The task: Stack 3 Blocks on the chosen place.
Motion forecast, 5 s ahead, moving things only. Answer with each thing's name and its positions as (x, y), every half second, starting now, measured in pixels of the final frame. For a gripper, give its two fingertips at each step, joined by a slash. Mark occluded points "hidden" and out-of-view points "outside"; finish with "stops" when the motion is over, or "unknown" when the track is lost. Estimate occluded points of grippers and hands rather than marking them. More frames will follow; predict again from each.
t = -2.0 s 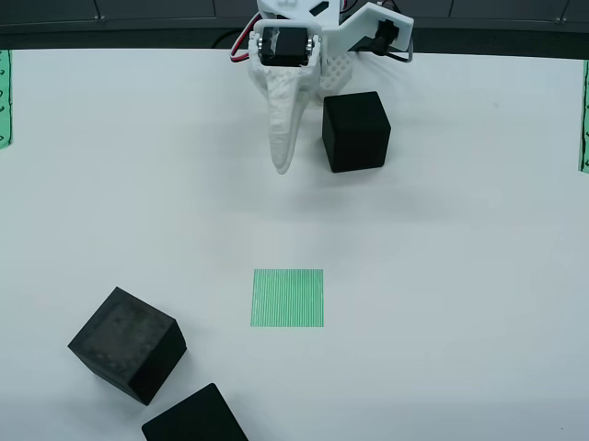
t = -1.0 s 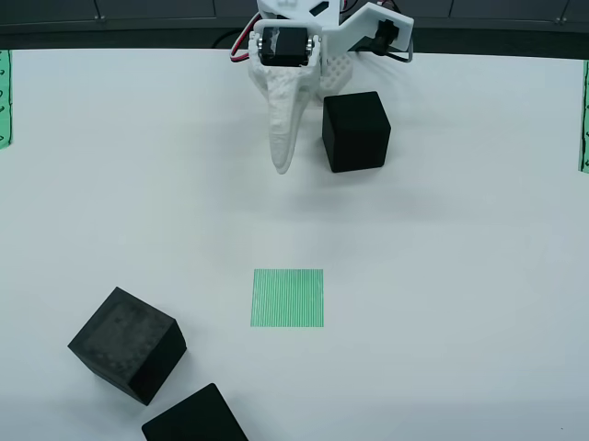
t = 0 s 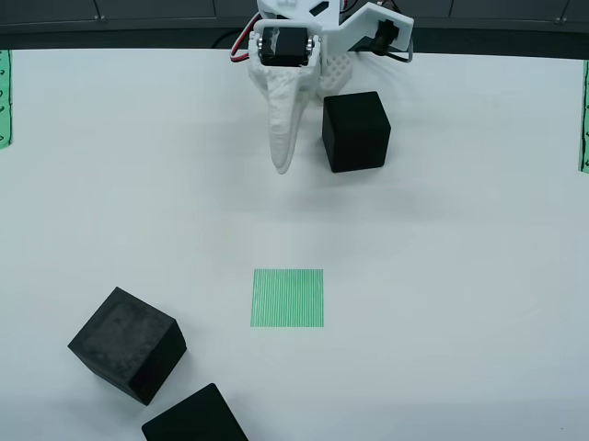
gripper: (281, 177)/(280, 177) (286, 178)/(286, 177) (294, 179)/(294, 179) (301, 178)/(301, 177) (300, 182)/(299, 182) (257, 217)/(254, 217) (202, 254)/(193, 254) (200, 301)/(122, 298) (223, 333)/(102, 341) (211, 350)/(60, 362) (232, 377)/(84, 399)

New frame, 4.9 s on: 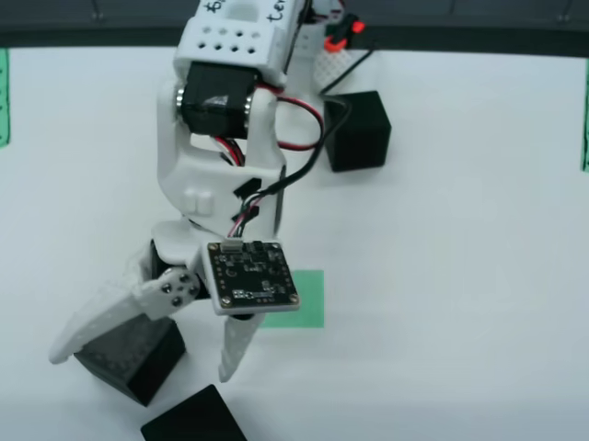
gripper: (218, 375)/(68, 392) (244, 390)/(100, 417) (257, 412)/outside (257, 407)/(122, 439) (235, 396)/(92, 424) (194, 336)/(52, 390) (160, 322)/(114, 420) (177, 346)/(234, 431) (177, 378)/outside (176, 393)/outside (186, 398)/outside

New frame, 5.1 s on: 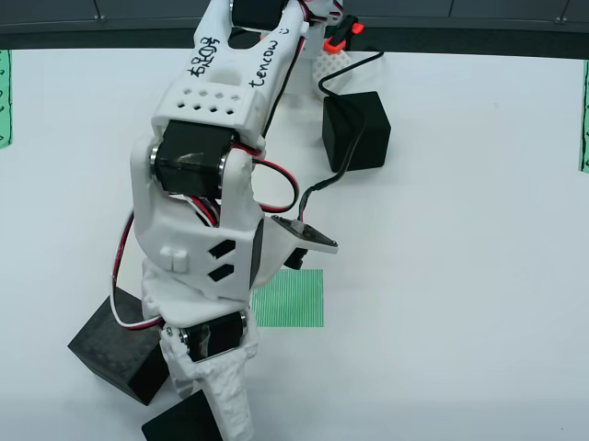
black cube: (199, 433) (199, 433) (196, 434) (192, 434) (215, 414) (244, 361) (267, 301) (282, 278) stops
gripper: (186, 400)/outside (188, 407)/outside (190, 410)/outside (178, 419)/outside (191, 407)/outside (223, 341)/(265, 381) (249, 260)/(307, 279) (255, 261)/(316, 269) (256, 270)/(315, 276) (253, 274)/(311, 280) (252, 272)/(317, 278)

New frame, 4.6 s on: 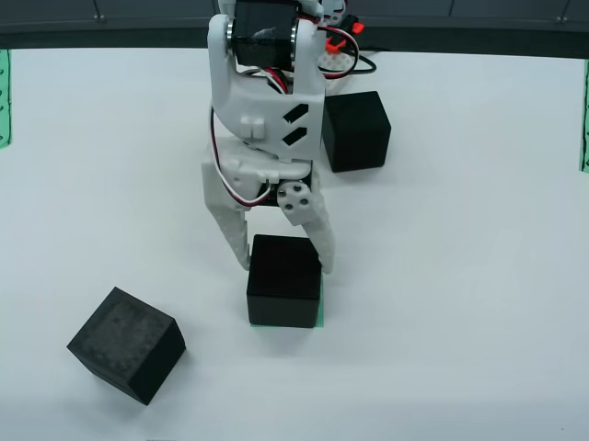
mottled black cube: (128, 345) (128, 345) (128, 345) (128, 345) (128, 345) (119, 343) (109, 341) (123, 324) (190, 256) (300, 237) (287, 234)
gripper: (253, 274)/(311, 279) (251, 269)/(322, 276) (242, 241)/(321, 251) (155, 218)/(238, 258) (79, 267)/(150, 334) (86, 305)/(153, 369) (98, 316)/(139, 353) (106, 298)/(146, 333) (175, 225)/(234, 249) (269, 220)/(334, 231) (254, 215)/(317, 227)

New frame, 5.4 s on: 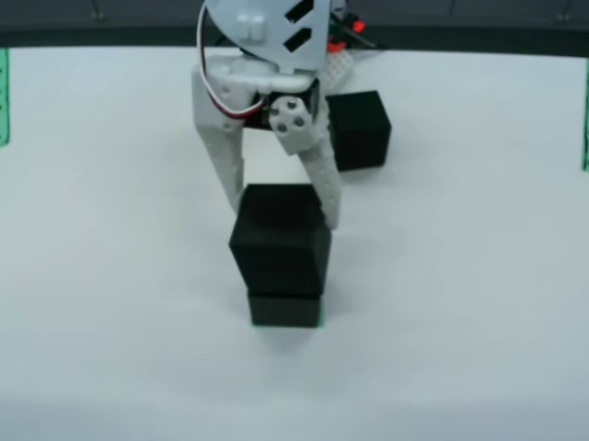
mottled black cube: (281, 239) (279, 247) (280, 245) (266, 239) (266, 238) (268, 239) (270, 239) stops
gripper: (248, 222)/(312, 234) (247, 232)/(310, 245) (247, 229)/(310, 241) (235, 222)/(297, 236) (235, 222)/(298, 236) (236, 224)/(312, 240) (241, 206)/(319, 222) (316, 150)/(391, 149) (336, 128)/(407, 118) (331, 125)/(401, 117) (329, 125)/(398, 116)

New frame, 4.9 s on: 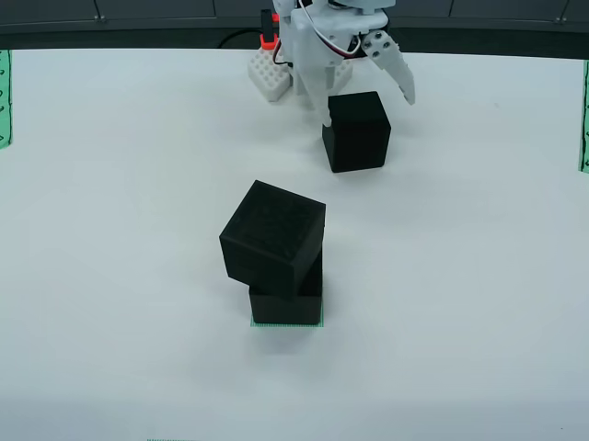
black cube: (356, 131) (356, 131) (353, 132) (345, 145) (338, 167) (334, 172) (332, 170) (325, 148) (314, 119) (278, 95) (241, 116)
gripper: (330, 124)/(399, 116) (325, 134)/(394, 127) (321, 142)/(388, 136) (319, 144)/(367, 140) (303, 172)/(357, 173) (299, 175)/(357, 176) (297, 168)/(357, 170) (293, 149)/(357, 150) (280, 119)/(347, 119) (243, 92)/(314, 95) (193, 131)/(262, 139)

